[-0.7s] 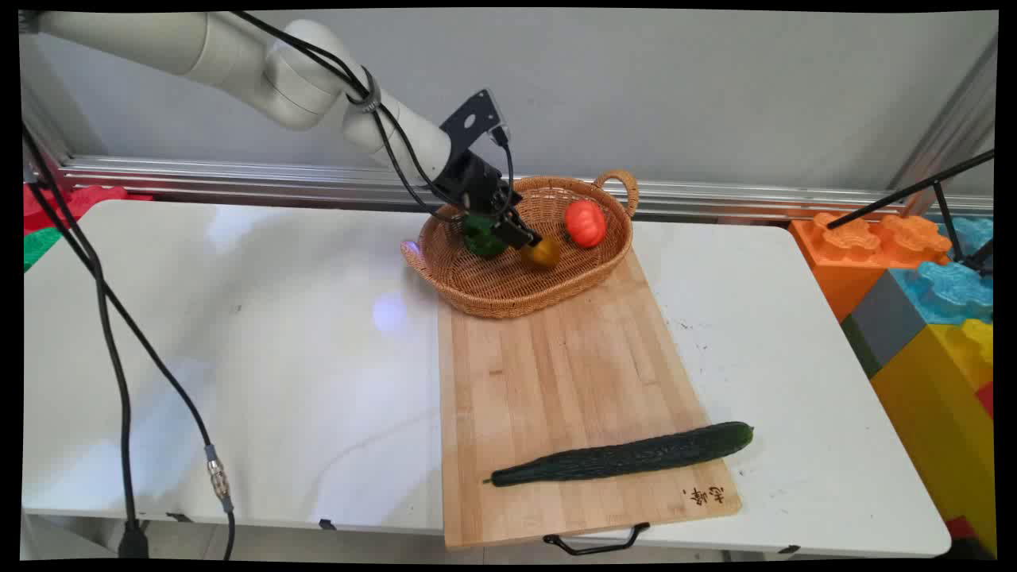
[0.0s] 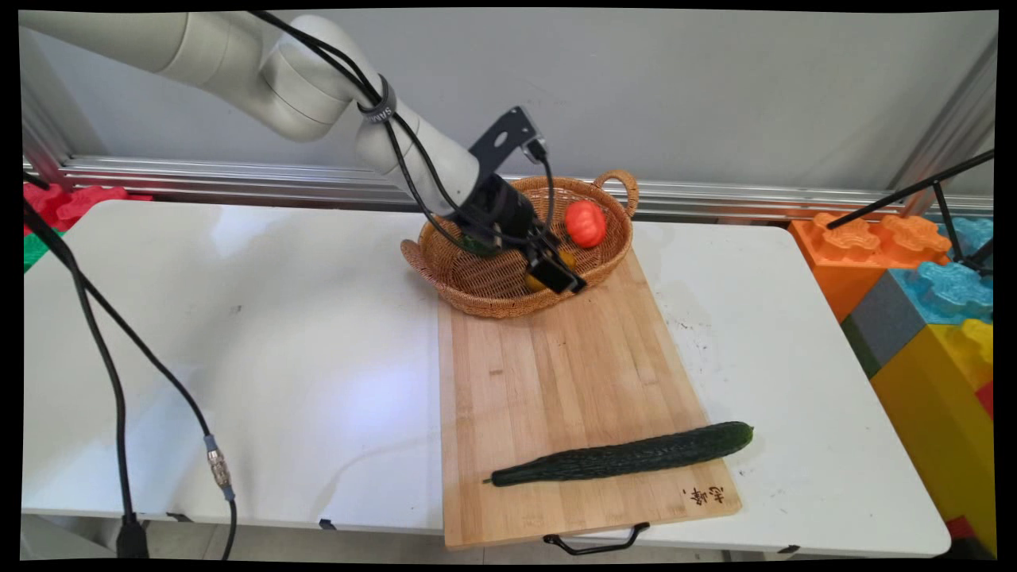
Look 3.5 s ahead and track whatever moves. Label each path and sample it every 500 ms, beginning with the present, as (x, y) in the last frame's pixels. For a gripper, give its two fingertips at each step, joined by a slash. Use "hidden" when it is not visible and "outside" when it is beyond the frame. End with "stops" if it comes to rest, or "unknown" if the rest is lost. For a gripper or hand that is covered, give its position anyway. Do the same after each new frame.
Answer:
dark green cucumber: (623, 456) (623, 456) (623, 456) (625, 457) (627, 457) (632, 428) (613, 318) (572, 216)
black robot gripper: (563, 292)/(582, 286) (581, 368)/(600, 361) (600, 444)/(619, 437) (611, 463)/(621, 446) (622, 474)/(621, 445) (624, 446)/(623, 415) (605, 334)/(601, 305) (564, 234)/(562, 205)

